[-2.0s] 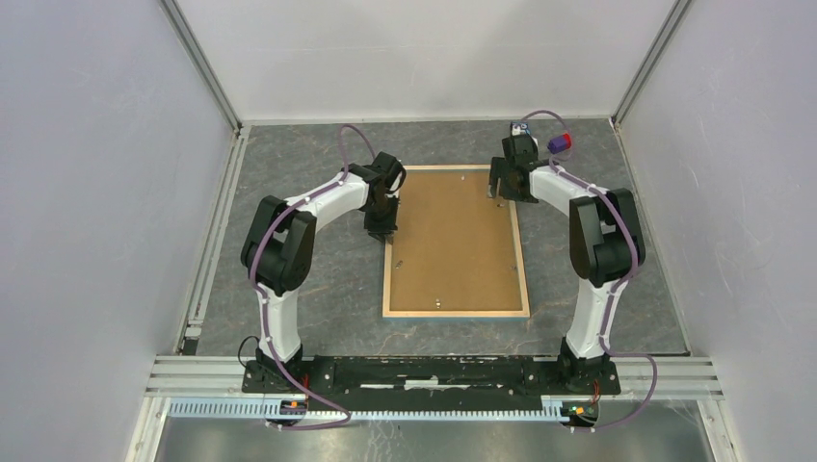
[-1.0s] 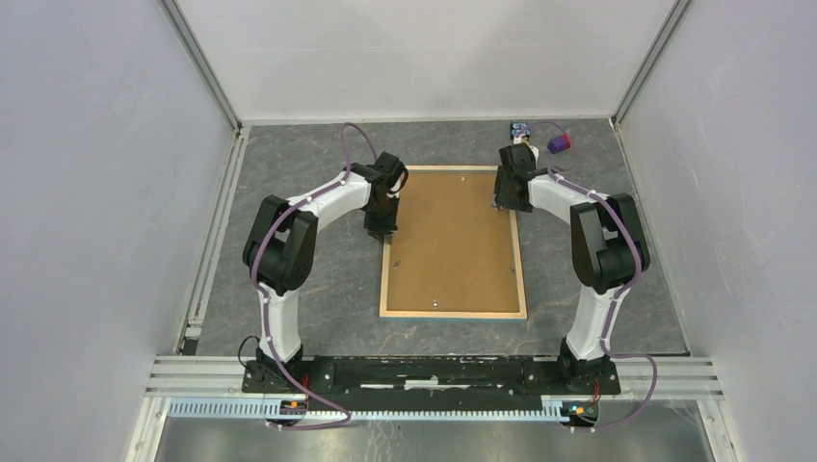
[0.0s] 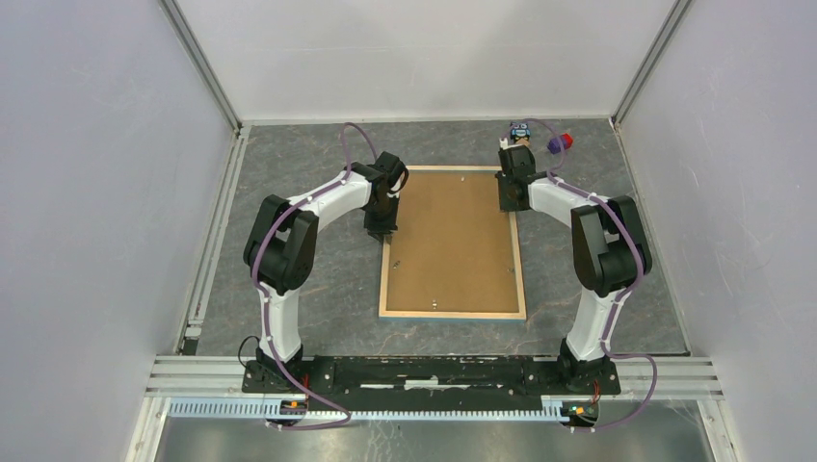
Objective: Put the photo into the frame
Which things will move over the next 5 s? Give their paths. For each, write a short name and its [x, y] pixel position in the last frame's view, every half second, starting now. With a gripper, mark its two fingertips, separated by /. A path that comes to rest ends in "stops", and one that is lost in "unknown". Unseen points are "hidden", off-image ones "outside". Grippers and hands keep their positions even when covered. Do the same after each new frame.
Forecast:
wooden picture frame: [452, 241] [452, 241] [452, 241] [452, 242] [456, 256] [456, 257] [454, 258] [444, 257] [433, 257] stops
robot's left gripper: [383, 241]/[387, 241] [383, 241]/[387, 241] [383, 241]/[387, 241] [387, 254]/[391, 253] [390, 303]/[421, 299] [361, 204]/[393, 197] [358, 235]/[382, 232] [338, 263]/[342, 263] [336, 263]/[340, 263] [338, 267]/[342, 267] [340, 279]/[344, 279]
robot's right gripper: [510, 207]/[517, 206] [509, 207]/[516, 206] [498, 228]/[531, 224] [482, 230]/[512, 227] [462, 193]/[493, 184] [524, 244]/[560, 247] [518, 272]/[549, 277] [496, 248]/[525, 246] [497, 282]/[523, 274] [501, 283]/[520, 277] [505, 266]/[519, 264]

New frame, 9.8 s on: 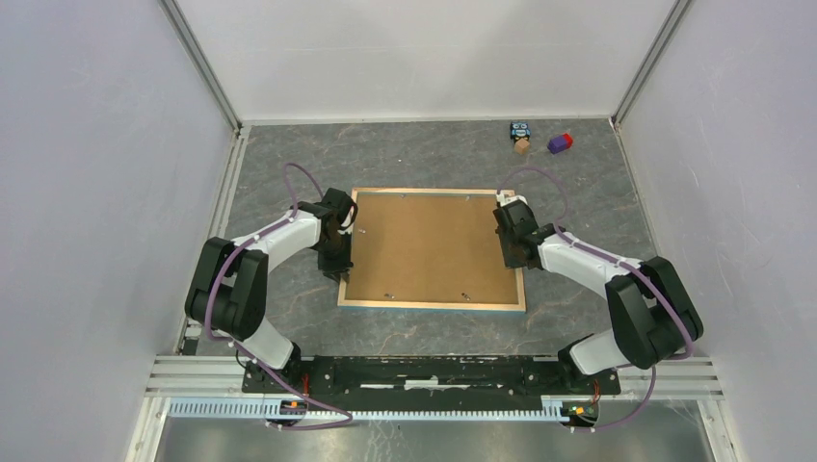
robot's left gripper: [344, 281]/[347, 280] [345, 281]/[349, 281] [355, 292]/[359, 292] [367, 295]/[401, 294] [350, 221]/[382, 216] [347, 216]/[378, 211] [346, 260]/[369, 255] [361, 273]/[368, 273] [356, 281]/[362, 281] stops
robot's right gripper: [514, 261]/[522, 259] [505, 260]/[528, 254] [487, 227]/[511, 225] [479, 211]/[511, 204] [503, 248]/[536, 250] [493, 263]/[522, 265] [488, 235]/[516, 238] [489, 245]/[518, 244] [495, 245]/[525, 253] [494, 233]/[520, 243] [496, 238]/[514, 244]

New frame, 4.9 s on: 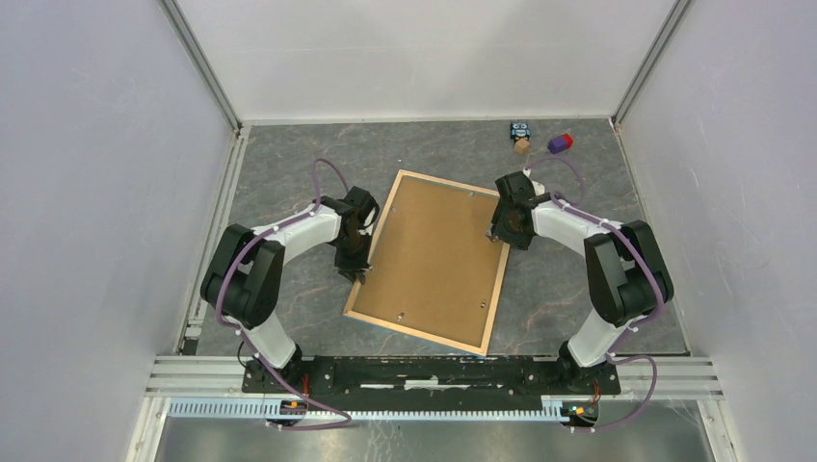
robot's right gripper: [495, 237]/[515, 245] [505, 239]/[511, 242] [496, 236]/[516, 238] [472, 238]/[501, 234] [476, 271]/[507, 267] [473, 289]/[499, 286] [480, 288]/[496, 286] stops

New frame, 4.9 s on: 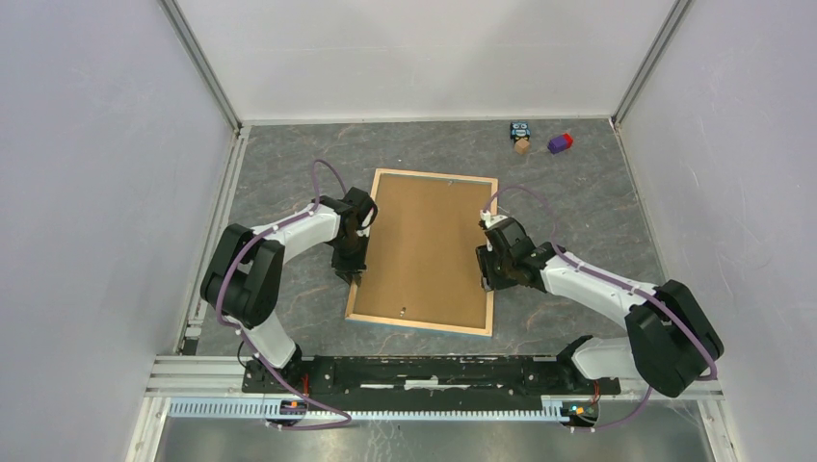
robot's left gripper: [355, 283]/[359, 284] [355, 283]/[359, 284] [355, 283]/[359, 284] [355, 283]/[359, 283] [356, 283]/[361, 283] [356, 283]/[361, 283] [356, 283]/[361, 283] [356, 283]/[361, 283] [357, 283]/[362, 283] [395, 321]/[416, 320] [374, 234]/[407, 231]
robot's right gripper: [484, 283]/[497, 280] [486, 285]/[495, 283] [487, 284]/[495, 282] [485, 280]/[497, 274] [488, 274]/[494, 271] [481, 275]/[496, 267] [486, 275]/[494, 271] [485, 273]/[494, 268] [477, 265]/[506, 259] [454, 220]/[481, 212] [481, 251]/[515, 241]

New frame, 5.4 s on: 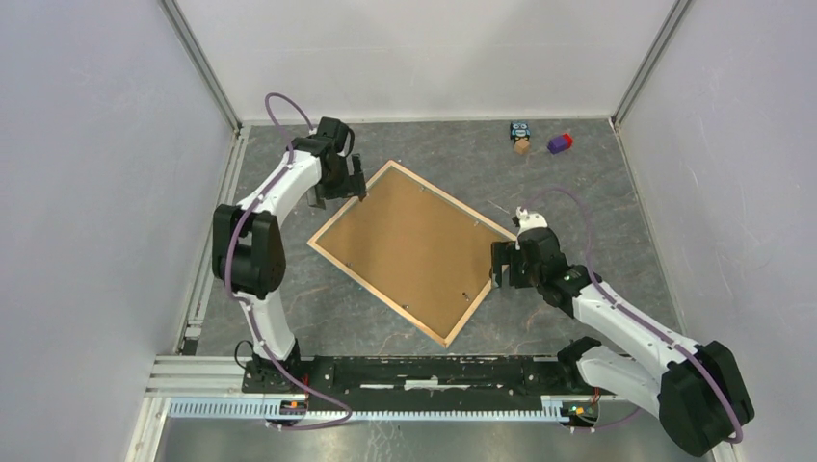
wooden picture frame: [417, 249] [419, 250] [421, 261] [429, 263] stops
robot's left gripper: [326, 206]/[359, 199] [334, 223]/[360, 217] [330, 265]/[343, 263] stops
robot's right gripper: [491, 272]/[525, 269] [483, 274]/[514, 274] [481, 258]/[512, 253] [490, 267]/[519, 259] [493, 285]/[516, 277] [495, 284]/[514, 277] [506, 280]/[513, 279] [497, 279]/[514, 278] [498, 281]/[514, 281] stops

